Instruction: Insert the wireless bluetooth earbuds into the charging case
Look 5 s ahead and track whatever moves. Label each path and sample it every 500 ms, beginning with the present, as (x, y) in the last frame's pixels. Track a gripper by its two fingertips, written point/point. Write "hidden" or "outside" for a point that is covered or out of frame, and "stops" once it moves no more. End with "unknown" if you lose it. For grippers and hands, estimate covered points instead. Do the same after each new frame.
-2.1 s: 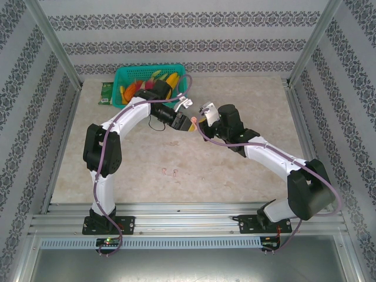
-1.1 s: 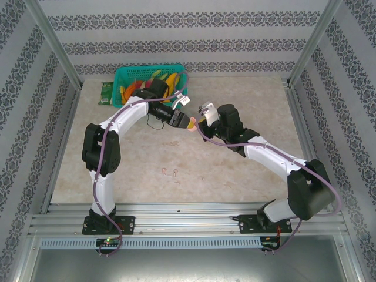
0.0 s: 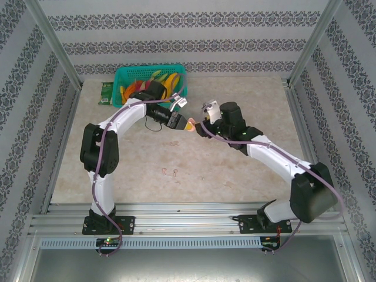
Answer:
pink charging case: (192, 124) (177, 118) (162, 110) (151, 101) (146, 96) (146, 96) (148, 96) (153, 101) (159, 107) (161, 109) (162, 109)
robot's left gripper: (189, 128)/(190, 128) (177, 119)/(179, 120) (161, 114)/(164, 116) (150, 103)/(153, 103) (147, 99)/(150, 100) (147, 99)/(150, 100) (148, 100)/(151, 101) (153, 102)/(156, 103) (160, 112)/(163, 113) stops
robot's right gripper: (197, 124)/(206, 119) (206, 126)/(216, 126) (187, 159)/(198, 160) (176, 169)/(185, 170) (174, 172)/(182, 172) (176, 172)/(180, 172) (183, 172)/(185, 172) (200, 166)/(203, 166) (205, 160)/(207, 160) (205, 162)/(207, 162) (203, 165)/(209, 164)

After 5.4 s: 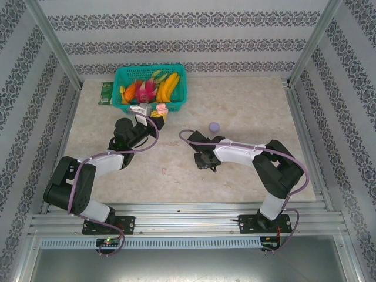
pink charging case: (162, 109) (164, 111) (166, 114) (170, 116) (188, 121) (194, 113) (196, 107) stops
robot's left gripper: (162, 113)/(165, 114) (162, 113)/(165, 114) (162, 113)/(165, 114) (169, 120)/(171, 122) (187, 126)/(189, 129) (193, 113)/(196, 116) (195, 108)/(197, 112) (196, 110)/(199, 113) (196, 109)/(199, 112) (196, 109)/(199, 112) (199, 111)/(201, 114)
robot's right gripper: (203, 164)/(209, 163) (204, 163)/(209, 162) (205, 160)/(208, 160) (212, 137)/(215, 138) (214, 113)/(217, 113) (211, 101)/(213, 101) (206, 101)/(208, 101) (203, 102)/(205, 102) (202, 103)/(205, 103) (204, 104)/(206, 104) (207, 103)/(209, 103)

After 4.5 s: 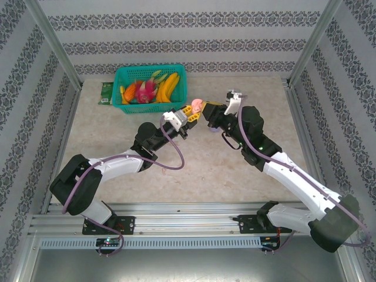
pink charging case: (197, 106) (199, 107) (199, 108) (199, 108) (200, 109) (200, 110) (200, 109) (199, 110) (193, 109) (180, 102) (161, 94)
pink earbud: hidden (201, 108) (201, 109) (200, 109) (200, 110) (199, 111) hidden hidden hidden (179, 103) (163, 96)
robot's left gripper: (196, 109)/(199, 112) (198, 111)/(201, 114) (199, 111)/(201, 115) (199, 112)/(202, 115) (199, 112)/(202, 116) (199, 113)/(201, 116) (199, 113)/(201, 116) (198, 113)/(201, 116) (197, 116)/(199, 119) (182, 108)/(185, 111) (160, 96)/(163, 99)
robot's right gripper: (204, 104)/(206, 104) (207, 103)/(209, 103) (205, 103)/(207, 103) (205, 105)/(206, 105) (203, 107)/(205, 107) (201, 108)/(203, 108) (198, 109)/(205, 109) (200, 107)/(209, 107) (202, 104)/(211, 105) (206, 132)/(215, 133) (174, 164)/(182, 164)

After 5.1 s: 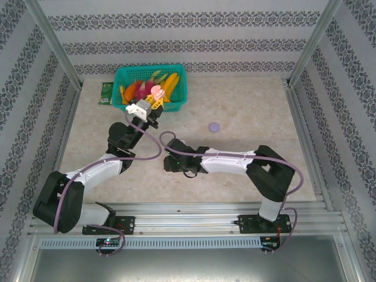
pink charging case: (157, 92) (150, 91) (145, 91) (144, 91) (145, 92) (146, 94) (146, 96) (146, 96) (147, 96) stops
pink earbud: (159, 94) (152, 93) (147, 92) (146, 93) (147, 94) (148, 95) (148, 98) (148, 98) (149, 98) stops
robot's left gripper: (157, 96)/(161, 98) (144, 95)/(148, 96) (143, 94)/(147, 96) (144, 94)/(148, 96) (146, 95)/(149, 97) (147, 99)/(150, 100) stops
robot's right gripper: (168, 165)/(176, 164) (159, 172)/(168, 170) (162, 170)/(168, 169) (168, 170)/(171, 169) (184, 167)/(188, 165) (189, 161)/(197, 159) (188, 169)/(197, 169) (187, 165)/(195, 164) stops

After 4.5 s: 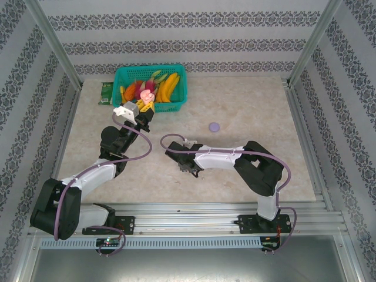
pink charging case: (147, 96) (148, 99) (149, 101) (158, 110) (178, 116) (196, 115) (200, 115) stops
pink earbud: (149, 98) (150, 100) (151, 103) (160, 111) (180, 118) hidden hidden hidden hidden hidden hidden
robot's left gripper: (148, 100)/(151, 102) (148, 100)/(151, 102) (149, 101)/(152, 103) (157, 112)/(160, 114) (177, 120)/(179, 122) (197, 119)/(199, 122) (201, 118)/(203, 121) stops
robot's right gripper: (189, 164)/(194, 164) (190, 164)/(193, 164) (194, 156)/(197, 156) (201, 138)/(204, 138) (202, 117)/(205, 118) (198, 110)/(201, 111) (201, 108)/(204, 110) (203, 109)/(205, 110) stops

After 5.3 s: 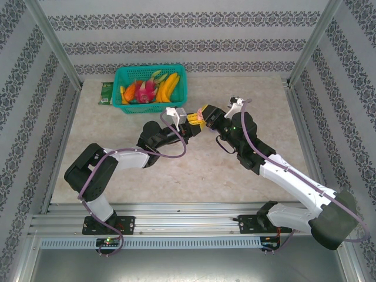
pink charging case: (202, 114) (203, 113) (203, 113) (201, 112) (203, 117) (199, 130) (199, 132) stops
pink earbud: hidden (203, 115) (203, 115) hidden hidden (200, 131) hidden hidden hidden hidden hidden
pink earbud: (200, 113) (201, 113) (201, 113) (200, 112) hidden (198, 129) hidden hidden hidden hidden hidden
robot's left gripper: (203, 118)/(205, 121) (203, 117)/(205, 119) (203, 117)/(205, 119) (203, 116)/(204, 118) (203, 120)/(205, 122) (199, 133)/(201, 135) (199, 136)/(201, 139) stops
robot's right gripper: (205, 107)/(207, 108) (207, 109)/(209, 110) (207, 108)/(209, 110) (204, 106)/(207, 108) (202, 109)/(209, 112) (204, 121)/(212, 124) (201, 130)/(208, 132) (200, 130)/(206, 132) (198, 129)/(204, 131) (197, 129)/(201, 130) (197, 128)/(199, 129)

